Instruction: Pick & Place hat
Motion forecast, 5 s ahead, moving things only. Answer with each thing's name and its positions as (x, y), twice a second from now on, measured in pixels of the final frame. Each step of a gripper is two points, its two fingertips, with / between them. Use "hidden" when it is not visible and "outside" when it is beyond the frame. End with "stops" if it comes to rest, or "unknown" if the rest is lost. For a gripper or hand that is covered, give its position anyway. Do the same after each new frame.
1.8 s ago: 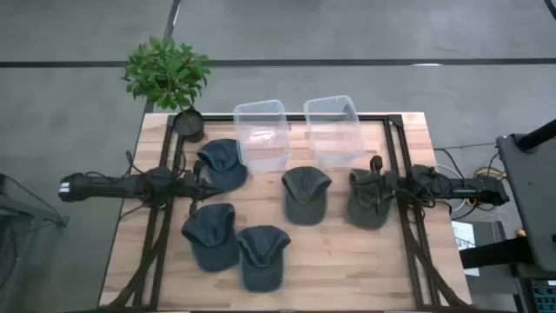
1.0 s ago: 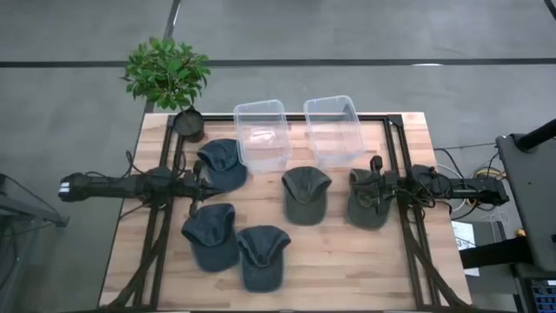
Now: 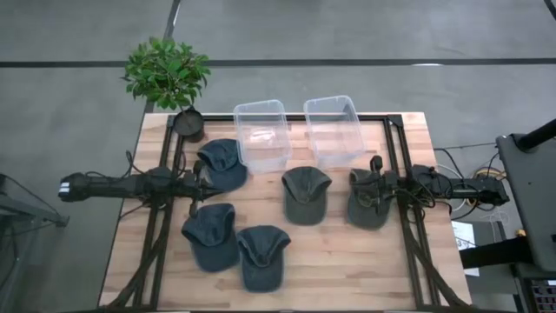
robot's left gripper: (224, 191)/(224, 191) (224, 190)/(224, 190) (217, 181)/(217, 181) (215, 179)/(215, 179) (215, 179)/(215, 179) (216, 177)/(216, 177) (216, 174)/(216, 174) (218, 176)/(218, 176) stops
robot's right gripper: (351, 187)/(351, 185) (351, 186)/(351, 185) (354, 182)/(354, 181) (349, 187)/(349, 186) (344, 213)/(345, 212) (371, 224)/(372, 221) (382, 234)/(388, 223) (390, 231)/(390, 219) (392, 228)/(390, 216) (387, 231)/(384, 219) (385, 221)/(383, 212)

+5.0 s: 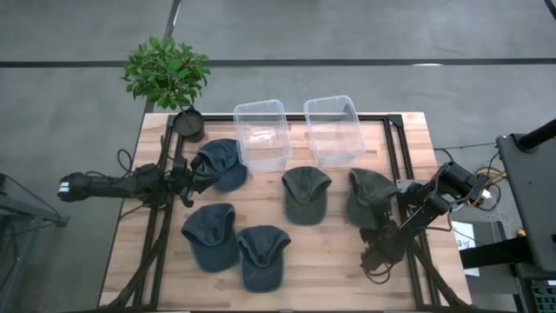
dark green cap: (369, 198) (371, 192) (351, 203) (334, 209) (320, 204) (316, 173) (324, 137) (335, 122) (339, 120) (337, 122) (336, 133)
dark green cap: (306, 195) (306, 195) (306, 195) (291, 197) (283, 199) stops
robot's right gripper: (385, 221)/(383, 212) (381, 213)/(380, 213) (366, 221)/(366, 221) (349, 225)/(349, 225) (344, 218)/(344, 218) (339, 186)/(339, 186) (345, 147)/(344, 147) (355, 136)/(355, 136) (359, 133)/(359, 133) (356, 136)/(355, 136) (355, 133)/(350, 131)

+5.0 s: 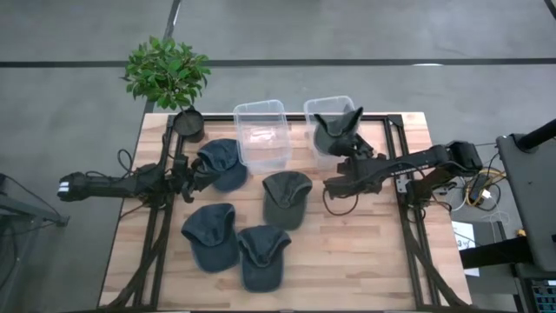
dark green cap: (336, 133) (337, 134) (337, 134) (337, 134) (337, 134) (336, 134) (335, 135) (332, 134) (329, 138) (326, 142) (326, 143)
clear plastic bin: (334, 131) (334, 131) (334, 131) (334, 131) (334, 131) (334, 131) (333, 132) (329, 134) (326, 137) stops
robot's right gripper: (355, 133)/(350, 131) (351, 125)/(349, 119) (352, 127)/(360, 121) (368, 141)/(376, 141) (356, 141)/(363, 142) (353, 138)/(360, 138) (352, 136)/(354, 136) (350, 127)/(350, 127) (341, 132)/(341, 132) (338, 139)/(346, 132) (324, 139)/(334, 132)

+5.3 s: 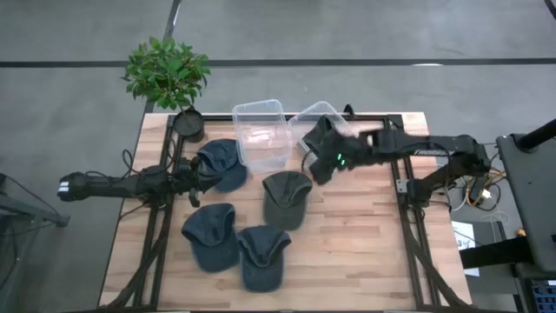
dark green cap: (286, 200) (286, 200) (286, 200) (286, 200) (284, 201) (277, 197) (288, 166) (298, 134) (311, 122) (318, 121) (321, 127)
blue cap: (262, 257) (262, 257) (262, 257) (262, 257) (263, 260) (265, 270) stops
robot's right gripper: (313, 168)/(322, 161) (305, 206)/(315, 198) (301, 215)/(311, 207) (304, 216)/(313, 208) (298, 216)/(306, 209) (303, 208)/(303, 208) (308, 196)/(308, 196) (332, 147)/(332, 146) (344, 128)/(344, 128) (345, 132)/(346, 132) (339, 137)/(339, 136)

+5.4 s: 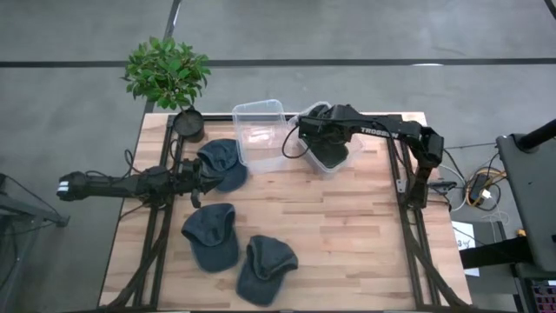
robot's left gripper: (224, 179)/(224, 179) (224, 180)/(224, 180) (224, 180)/(224, 180) (224, 180)/(224, 180) (224, 180)/(224, 180) (223, 173)/(223, 173) (222, 168)/(222, 168) (222, 170)/(222, 170) stops
robot's right gripper: (338, 139)/(338, 139) (336, 142)/(336, 142) (336, 140)/(340, 135) (329, 136)/(339, 125) (309, 142)/(319, 130) (298, 201)/(298, 186) (280, 263)/(274, 248) (279, 276)/(272, 264) (271, 290)/(264, 280) (285, 293)/(277, 282) (280, 290)/(274, 281)

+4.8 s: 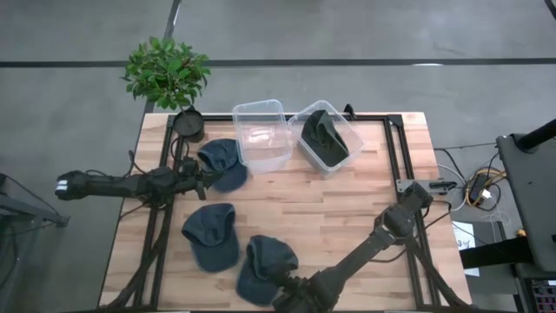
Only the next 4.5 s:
blue cap: (265, 270) (265, 270) (265, 270) (264, 263) (263, 242) (264, 213) (265, 184) (263, 165) (259, 164) (255, 162)
robot's right gripper: (283, 289)/(275, 280) (280, 289)/(276, 284) (284, 289)/(280, 285) (277, 281)/(277, 280) (278, 265)/(278, 265) (284, 228)/(283, 228) (280, 200)/(280, 200) (275, 182)/(275, 182) (263, 182)/(263, 182) (264, 182)/(262, 181)

